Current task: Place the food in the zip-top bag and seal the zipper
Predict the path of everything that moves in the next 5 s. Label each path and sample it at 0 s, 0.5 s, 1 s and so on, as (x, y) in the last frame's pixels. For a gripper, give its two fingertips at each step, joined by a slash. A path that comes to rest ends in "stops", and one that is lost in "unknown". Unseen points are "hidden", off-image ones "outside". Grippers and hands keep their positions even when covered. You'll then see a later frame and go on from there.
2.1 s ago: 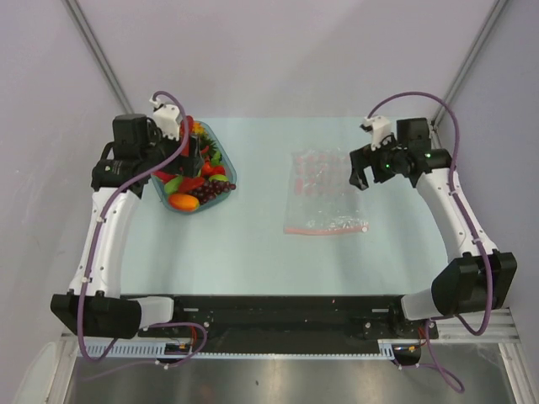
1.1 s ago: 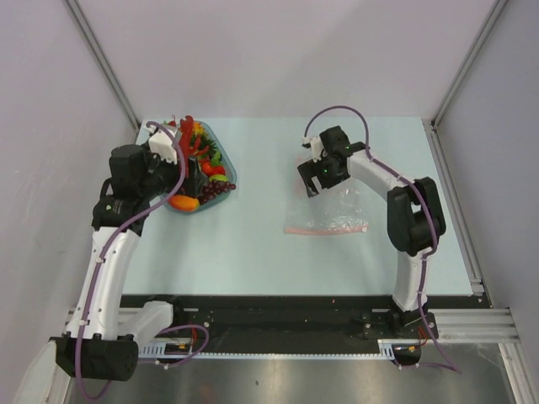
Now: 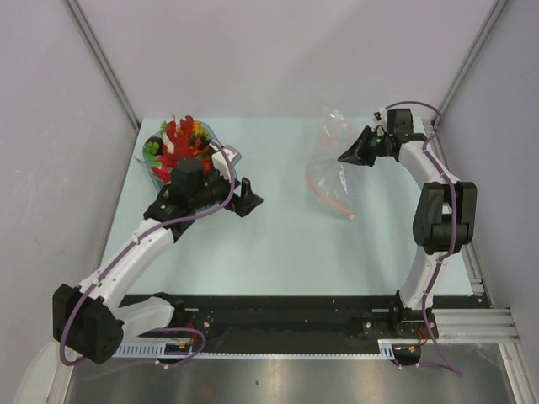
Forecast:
clear zip-top bag with pink zipper: (334, 164) (332, 159) (332, 158) (332, 161) (332, 162) (331, 157) (335, 185) stops
robot's left gripper: (242, 184)/(262, 199) (282, 175)/(297, 188) (294, 165)/(305, 177) (299, 162)/(310, 172) (303, 160)/(310, 166) (311, 169)/(311, 169) (318, 163)/(318, 163) (313, 172)/(313, 172) stops
robot's right gripper: (339, 160)/(339, 160) (338, 152)/(338, 152) (339, 152)/(339, 152) (339, 156)/(339, 156) (338, 160)/(338, 160) (332, 157)/(332, 157) (336, 157)/(351, 159) (304, 180)/(317, 170) (314, 189)/(321, 183) (326, 179)/(330, 176) (328, 188)/(331, 185)

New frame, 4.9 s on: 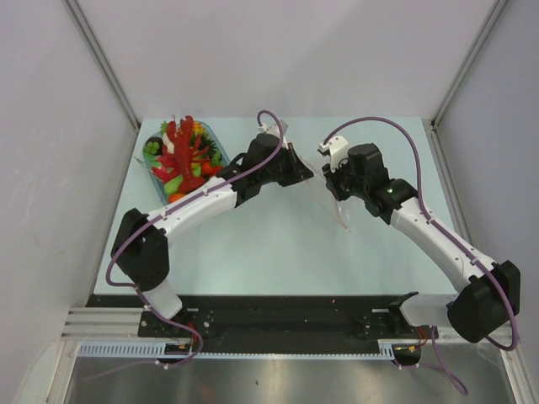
clear zip-top bag with pink zipper: (334, 189) (333, 188) (348, 192) (351, 190) (358, 187) (359, 187) (359, 187) (360, 188) (357, 185) (328, 177) (294, 173)
red toy lobster: (183, 155) (183, 155) (183, 155) (183, 155) (183, 155) (183, 155) (183, 155) (183, 155) (182, 144) (206, 83) (288, 94)
robot's left gripper: (313, 174)/(313, 174) (314, 175)/(314, 175) (295, 169)/(304, 172) (273, 150)/(294, 155) (159, 113)/(185, 105) (160, 136)/(181, 129) (166, 144)/(186, 136) (175, 150)/(189, 145) (173, 138)/(186, 133) (198, 77)/(211, 78) (288, 88)/(292, 106)
robot's right gripper: (328, 185)/(331, 183) (331, 187)/(331, 187) (350, 172)/(350, 172) (348, 177)/(348, 177) (342, 174)/(342, 174) (342, 173)/(342, 173) (342, 174)/(342, 174) (341, 175)/(341, 175) (338, 172)/(338, 172) (320, 163)/(320, 163) (300, 153)/(300, 153)

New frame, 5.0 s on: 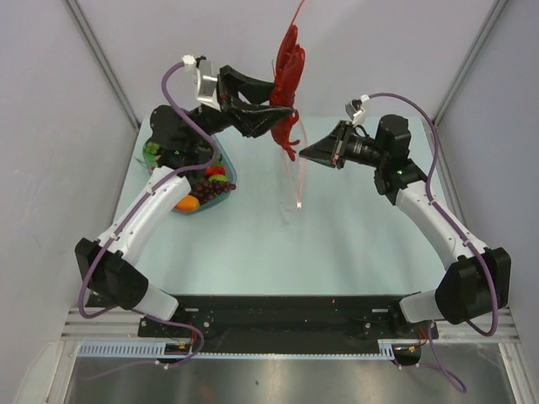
clear zip-top bag with pink zipper: (294, 173) (298, 182) (302, 189) (305, 189) (305, 186) (300, 190) (299, 196) (302, 203) (302, 212) (303, 218) (303, 221)
red toy lobster: (287, 93) (303, 133) (309, 150) (306, 163) (301, 178) (299, 190) (300, 201) (305, 209) (306, 222) (306, 227) (307, 229)
robot's left gripper: (288, 88)/(292, 106) (306, 125)/(307, 143) (310, 141)/(313, 157) (307, 146)/(313, 175) (276, 149)/(289, 167) (275, 160)/(286, 168) (288, 165)/(288, 165) (250, 149)/(268, 152) (191, 164)/(211, 183) (193, 190)/(200, 216) (192, 198)/(194, 211)
robot's right gripper: (300, 153)/(300, 153) (303, 160)/(303, 160) (305, 165)/(305, 165) (313, 164)/(313, 164) (314, 163)/(314, 163) (312, 164)/(312, 164) (316, 169)/(316, 169) (313, 170)/(313, 170) (305, 179)/(305, 179) (300, 186)/(300, 186) (301, 187)/(301, 187)

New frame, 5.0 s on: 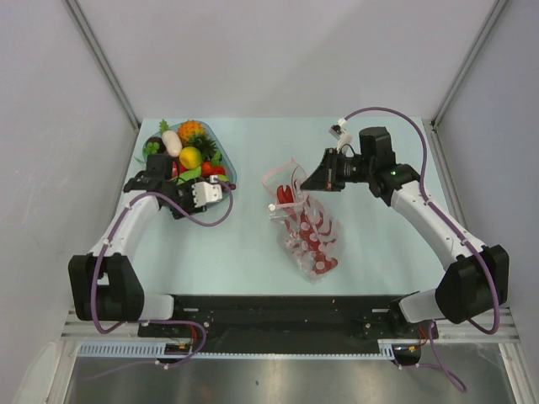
clear zip-top bag with pink zipper: (303, 221) (303, 221) (306, 221) (324, 221) (328, 221) (319, 221) (303, 221) (305, 214) stops
red toy lobster: (307, 229) (307, 229) (309, 229) (325, 228) (328, 228) (320, 229) (306, 230) (306, 220) (303, 215) stops
orange-red toy mango: hidden (205, 173) (248, 191) (271, 202) (278, 206) (266, 191) (263, 137) (303, 211) (311, 250) stops
robot's left gripper: (192, 198)/(195, 212) (194, 175)/(196, 183) (252, 137)/(253, 138) (253, 158)/(269, 172) (274, 188)/(293, 197) (271, 202)/(279, 204) (252, 132)/(262, 136) (272, 186)/(292, 196) (193, 144)/(220, 146) (182, 155)/(208, 154) (184, 156)/(208, 155)
robot's right gripper: (301, 187)/(301, 187) (302, 188)/(302, 188) (301, 187)/(301, 187) (333, 183)/(333, 183) (343, 182)/(343, 182) (321, 180)/(321, 180) (298, 183)/(298, 183) (300, 180)/(300, 180) stops

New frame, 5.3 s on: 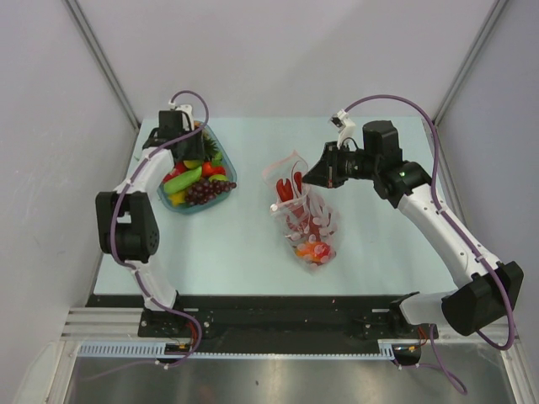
clear zip-top bag with pink zipper: (302, 212) (302, 212) (302, 213) (302, 215) (303, 215) (303, 215) (303, 215) (303, 215) (304, 216) (311, 217) (311, 217)
red toy lobster: (305, 215) (305, 215) (305, 217) (306, 219) (307, 219) (307, 220) (307, 220) (307, 220) (308, 220) (315, 220) (317, 221)
round yellow-green toy citrus: (193, 157) (224, 137) (288, 191) (302, 241) (303, 242) (303, 243) stops
purple toy grape bunch: (209, 190) (209, 190) (209, 190) (209, 190) (209, 190) (208, 190) (206, 189) (212, 149) (275, 160) (296, 199) (298, 206)
robot's left gripper: (184, 153)/(201, 153) (223, 126)/(239, 131) (283, 179)/(301, 193) (224, 138)/(244, 156) (192, 164)/(206, 186) (207, 182)/(216, 201) (211, 191)/(212, 194) (213, 145)/(214, 148) (287, 163)/(288, 165) (281, 177)/(295, 192) (197, 155)/(215, 164)

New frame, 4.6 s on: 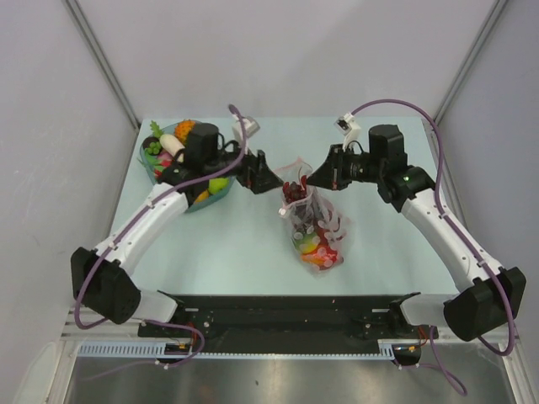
clear zip-top bag with pink zipper: (312, 217) (311, 217) (312, 217) (312, 218) (311, 215) (314, 207) (318, 204) (312, 205) (306, 206) (304, 214) (302, 217)
red toy lobster: (317, 221) (317, 221) (318, 221) (318, 222) (316, 218) (317, 211) (321, 209) (315, 210) (310, 211) (307, 219) (304, 220)
orange-red toy mango: (319, 257) (319, 256) (320, 257) (320, 258) (319, 253) (322, 243) (326, 241) (327, 236) (328, 232) (320, 246) (317, 252)
round yellow-green toy citrus: (307, 242) (307, 242) (308, 242) (308, 243) (306, 240) (309, 231) (312, 229) (314, 231) (315, 232) (306, 241) (303, 244)
purple toy grape bunch: (299, 206) (297, 206) (297, 205) (297, 207) (295, 204) (300, 201) (305, 204) (302, 211) (298, 217) (293, 220) (292, 220)
green toy cucumber: hidden (190, 177) (189, 176) (193, 153) (257, 147) (294, 159) (299, 173) (297, 191) (294, 203) stops
robot's left gripper: (268, 169)/(283, 182) (188, 157)/(206, 165) (180, 173)/(197, 180) (182, 169)/(192, 172) (258, 135)/(267, 140) (294, 162)/(304, 165) (296, 174)/(304, 177) (298, 189)/(305, 194) (296, 206)/(302, 213) (283, 177)/(304, 182) (255, 169)/(263, 201)
robot's right gripper: (307, 180)/(307, 180) (308, 180)/(308, 180) (309, 181)/(309, 181) (308, 182)/(308, 182) (306, 180)/(306, 180) (306, 168)/(306, 168) (305, 167)/(305, 167) (305, 174)/(305, 174) (302, 177)/(302, 177) (298, 183)/(298, 183) (299, 183)/(299, 183)

